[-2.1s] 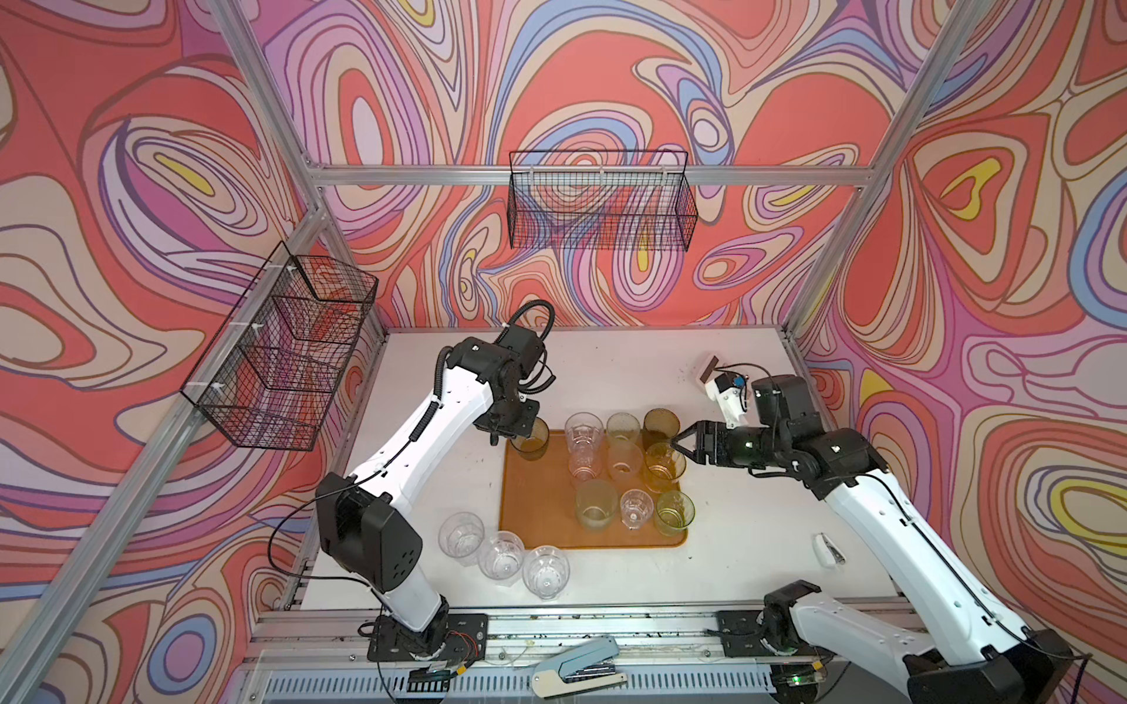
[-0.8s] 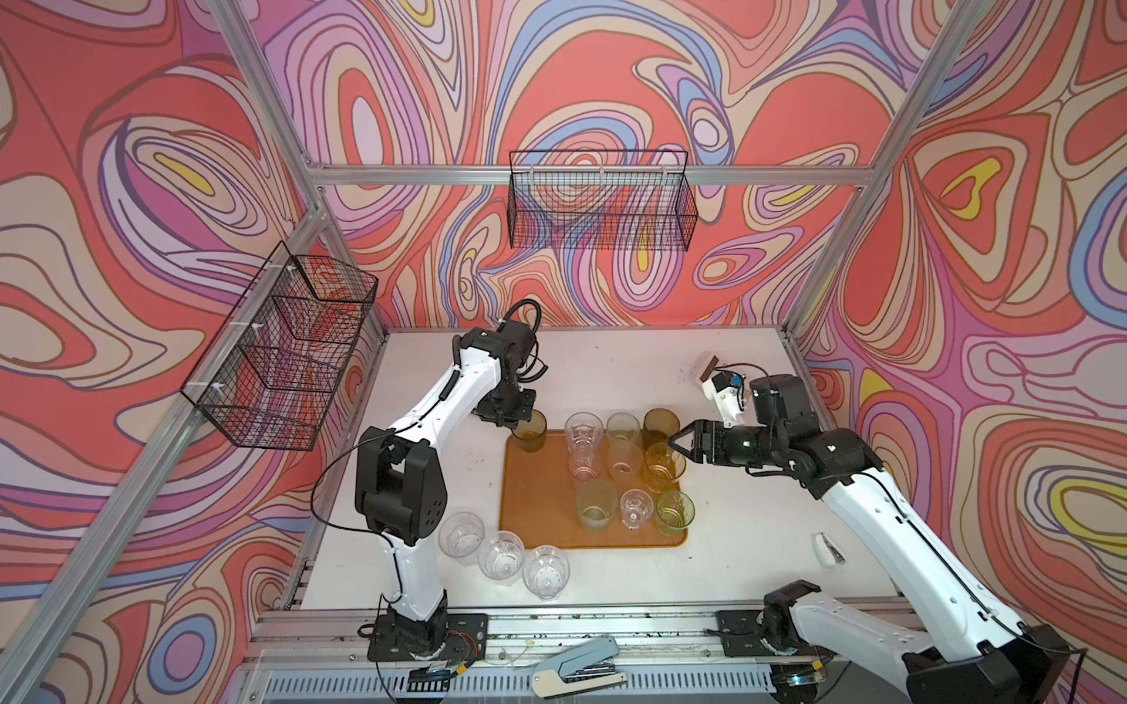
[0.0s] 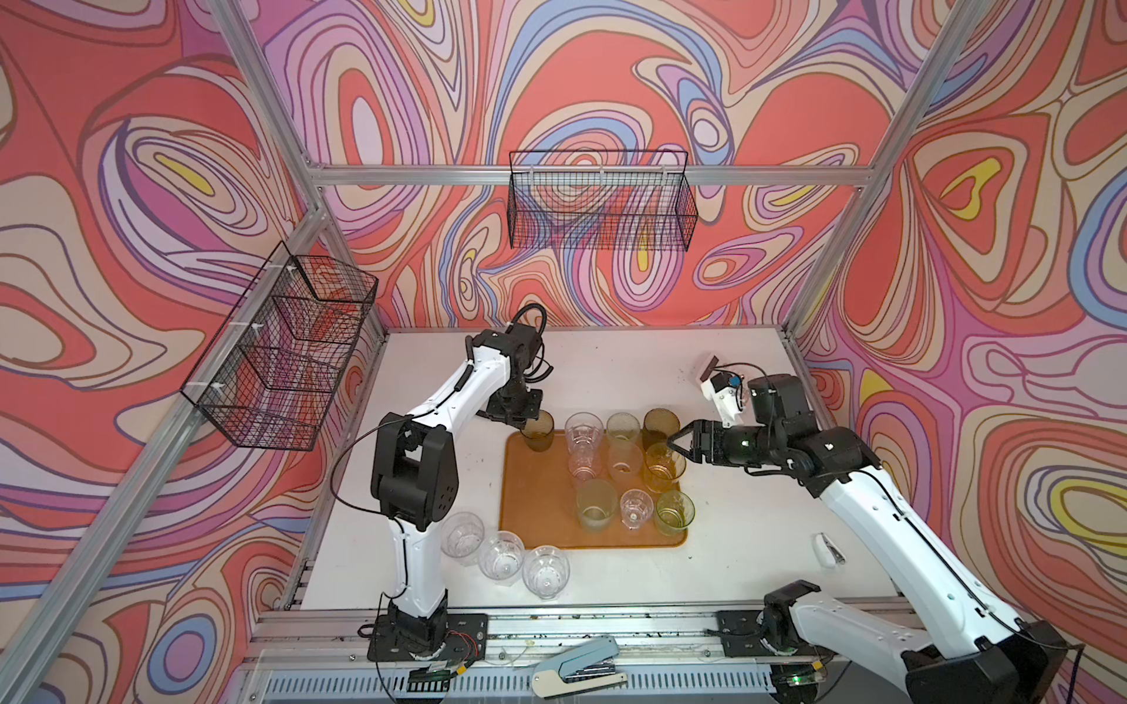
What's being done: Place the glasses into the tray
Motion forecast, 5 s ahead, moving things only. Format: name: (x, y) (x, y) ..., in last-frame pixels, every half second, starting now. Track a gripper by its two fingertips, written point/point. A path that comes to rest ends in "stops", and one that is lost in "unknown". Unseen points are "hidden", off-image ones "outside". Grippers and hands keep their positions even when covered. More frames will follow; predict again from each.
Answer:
robot's left gripper: (522, 427)/(524, 427) (528, 429)/(530, 429) (530, 432)/(532, 432) (532, 432)/(534, 432) (532, 432)/(537, 433) (532, 434)/(539, 435) (529, 428)/(540, 430) (519, 415)/(533, 417) (503, 435)/(519, 437) (486, 464)/(503, 465) (473, 495)/(491, 494)

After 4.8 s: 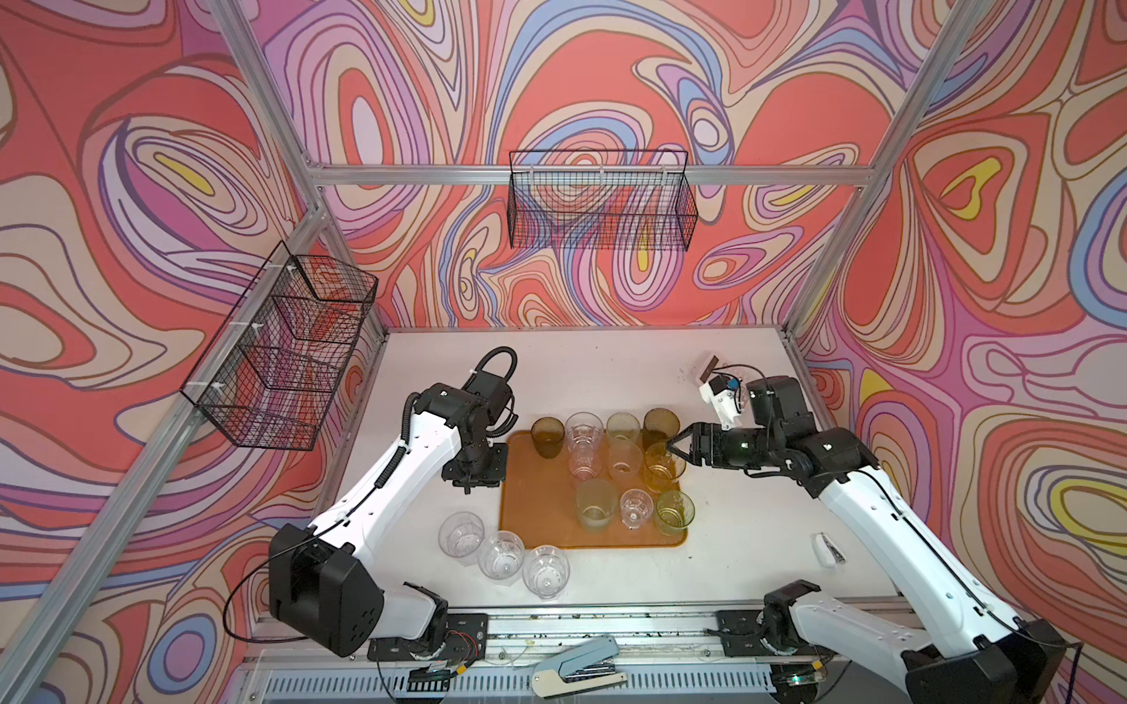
clear faceted glass: (463, 537) (463, 537) (463, 537) (462, 537) (460, 537) (459, 534) (460, 525) (472, 504) (493, 483) (516, 471) (533, 468)
robot's left gripper: (476, 485)/(494, 484) (470, 507)/(486, 506) (473, 516)/(489, 514) (475, 526)/(488, 523) (478, 527)/(485, 526) (479, 527)/(482, 527) (479, 518)/(481, 518) (491, 499)/(493, 499) (512, 480)/(514, 480) (536, 470)/(538, 471) (553, 468)/(555, 468)

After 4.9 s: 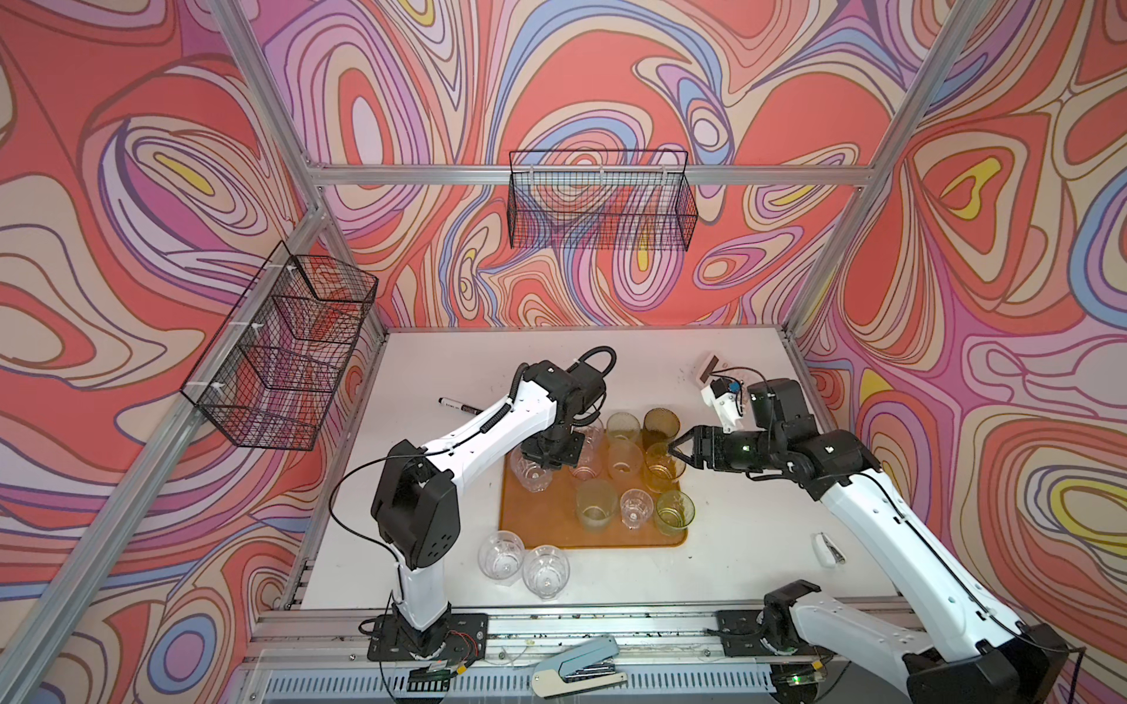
robot's left gripper: (551, 468)/(553, 468) (558, 471)/(560, 471) (564, 472)/(566, 472) (565, 473)/(567, 474) (564, 473)/(568, 474) (561, 471)/(572, 475) (563, 459)/(574, 462) (548, 457)/(561, 461) (518, 480)/(533, 483) (493, 498)/(510, 499) (462, 539)/(481, 538)

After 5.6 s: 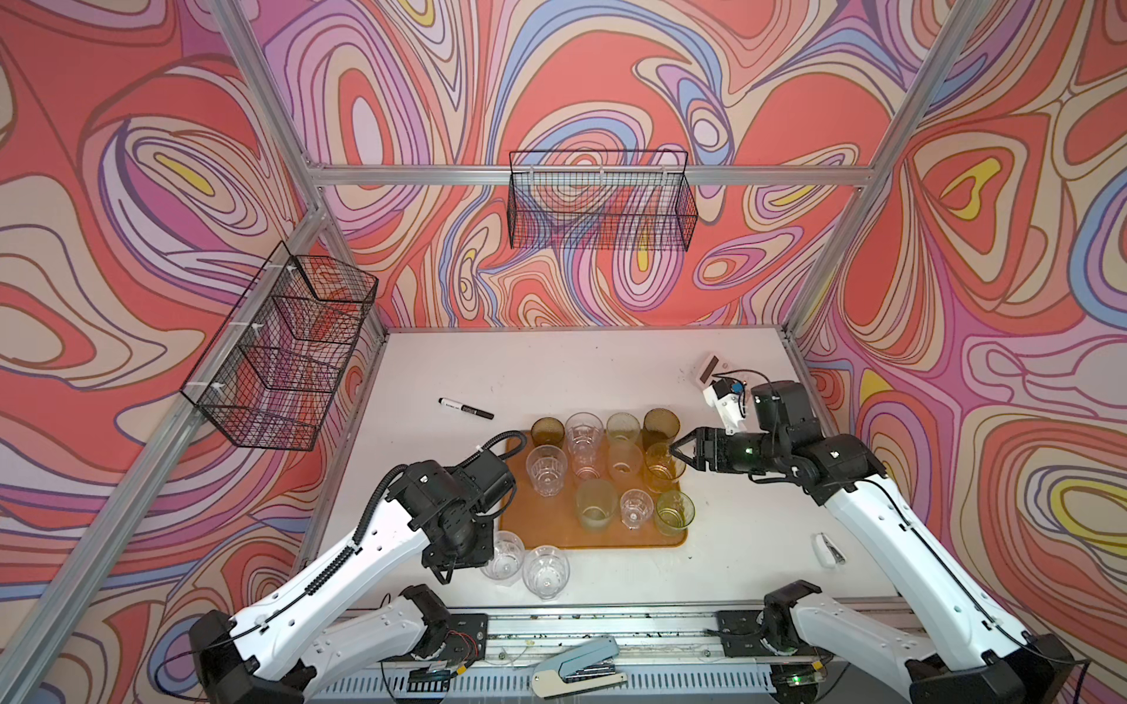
clear faceted glass: (502, 558) (502, 558) (502, 558) (502, 558) (501, 559) (499, 559) (495, 550) (493, 526) (500, 507) (511, 503) (523, 502)
robot's left gripper: (458, 561)/(480, 559) (464, 566)/(484, 561) (470, 566)/(486, 562) (476, 565)/(486, 562) (477, 566)/(483, 565) (474, 567)/(477, 567) (471, 554)/(473, 554) (467, 530)/(470, 530) (476, 507)/(478, 507) (487, 502)/(489, 502) (500, 500)/(502, 500)

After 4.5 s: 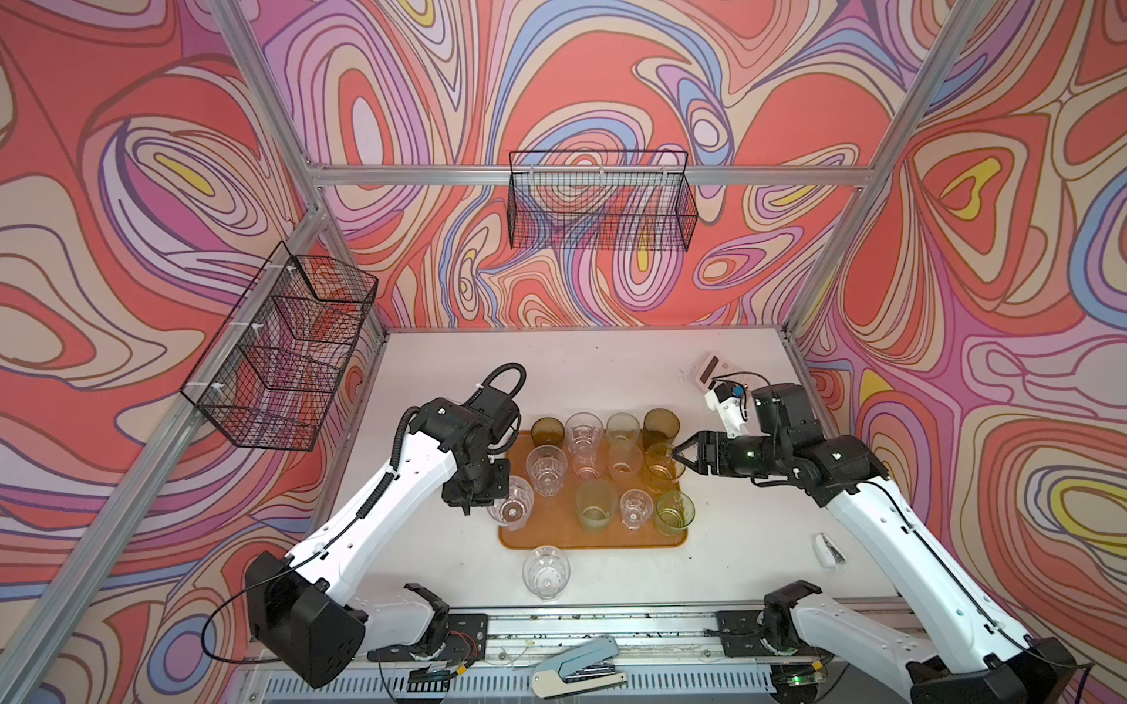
clear faceted glass: (511, 503) (523, 502) (535, 503) (546, 506) (551, 510) stops
robot's left gripper: (487, 502)/(489, 502) (500, 500)/(502, 500) (513, 504)/(516, 503) (523, 505)/(526, 505) (531, 505)/(533, 505) (528, 513)/(531, 513) (531, 513)/(533, 513) (531, 515)/(533, 515) (529, 516)/(538, 516) (524, 505)/(544, 505) (509, 505)/(532, 506)

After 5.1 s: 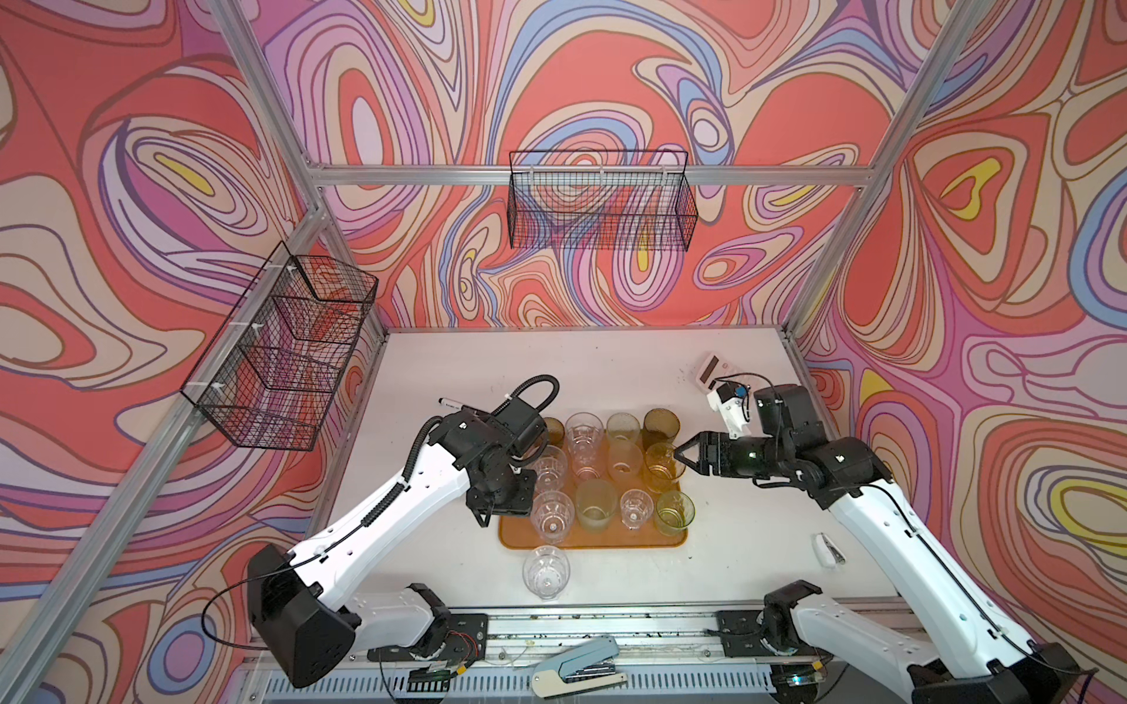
clear faceted glass: (546, 572) (546, 572) (546, 572) (546, 572) (546, 572) (546, 572) (546, 572) (542, 576) (530, 580) (516, 580) (505, 572)
robot's left gripper: (504, 510)/(528, 511) (495, 537)/(520, 538) (506, 557)/(525, 559) (514, 567)/(531, 569) (518, 569)/(530, 570) (520, 571)/(528, 571) (522, 572)/(525, 572) (519, 574)/(521, 574) (506, 578)/(509, 578) (491, 578)/(494, 578) (479, 567)/(481, 567)

